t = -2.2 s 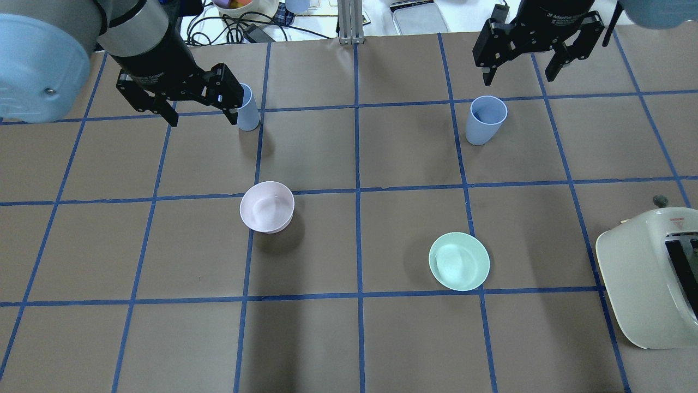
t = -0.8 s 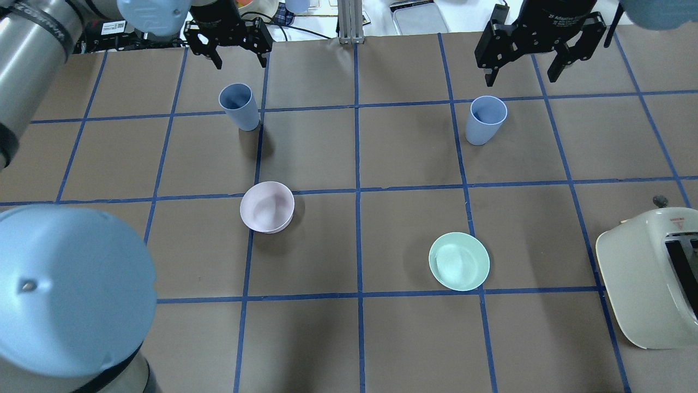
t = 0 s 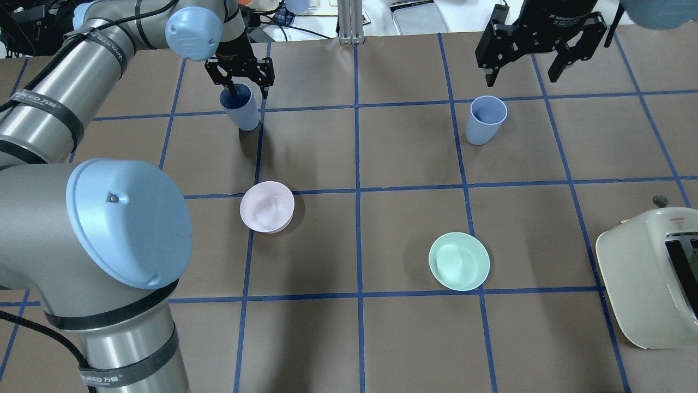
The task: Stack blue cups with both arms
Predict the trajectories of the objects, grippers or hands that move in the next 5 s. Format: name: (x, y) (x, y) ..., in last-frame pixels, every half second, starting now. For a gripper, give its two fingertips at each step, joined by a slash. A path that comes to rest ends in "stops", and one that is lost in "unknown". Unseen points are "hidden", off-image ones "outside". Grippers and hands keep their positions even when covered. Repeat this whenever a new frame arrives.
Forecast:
blue cup: (240, 107) (237, 105) (264, 100) (322, 135) (356, 179) (358, 185) (360, 190) stops
robot's left gripper: (234, 95)/(264, 95) (247, 98)/(251, 98) (276, 90)/(278, 90) (343, 125)/(345, 125) (371, 175)/(373, 175) (364, 181)/(375, 180) (320, 151)/(364, 145) (254, 85)/(307, 77) (203, 70)/(258, 59) (195, 71)/(248, 60) (180, 62)/(233, 49)
robot's right gripper: (491, 82)/(548, 78) (491, 82)/(548, 79) (494, 83)/(551, 80) (494, 84)/(552, 80) (501, 82)/(559, 78) (502, 80)/(560, 76) (505, 80)/(563, 77) (518, 73)/(570, 72) (504, 80)/(548, 80) (492, 100)/(532, 100) (485, 111)/(523, 112)

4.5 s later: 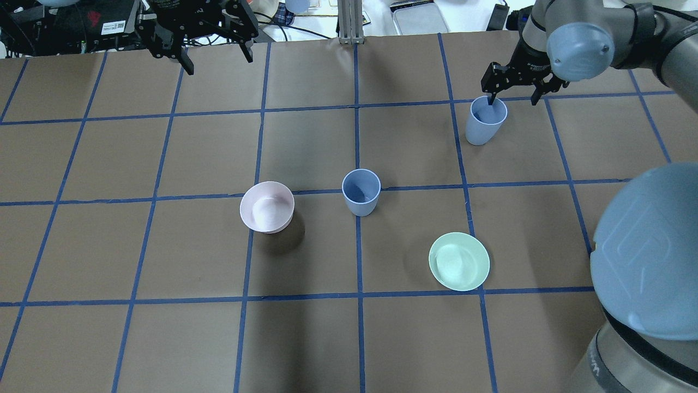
blue cup: (485, 120) (485, 120) (484, 114) (481, 105) (441, 122) (399, 149) (356, 176) (356, 172) stops
robot's left gripper: (194, 70)/(248, 59) (179, 62)/(233, 49) (179, 64)/(233, 51) (183, 75)/(235, 63) (178, 90)/(230, 78) (176, 92)/(228, 79) (169, 89)/(222, 83) stops
robot's right gripper: (491, 101)/(531, 101) (485, 111)/(522, 112) (490, 118)/(504, 119) (495, 105)/(497, 105) (440, 108)/(443, 108) (378, 145)/(380, 145) (375, 175)/(377, 176) (376, 173)/(379, 173) (380, 169)/(382, 169) (381, 169)/(383, 169) (376, 168)/(388, 169)

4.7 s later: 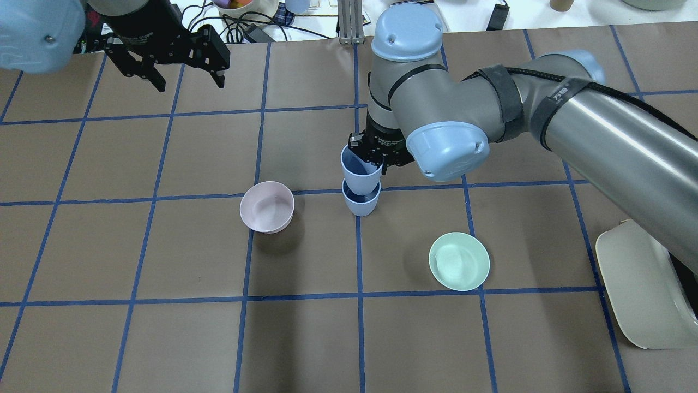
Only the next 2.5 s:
robot's right gripper: (380, 170)/(383, 170) (375, 160)/(399, 163) (415, 111)/(462, 115) (460, 79)/(512, 81) (489, 69)/(547, 70) (487, 80)/(545, 81)

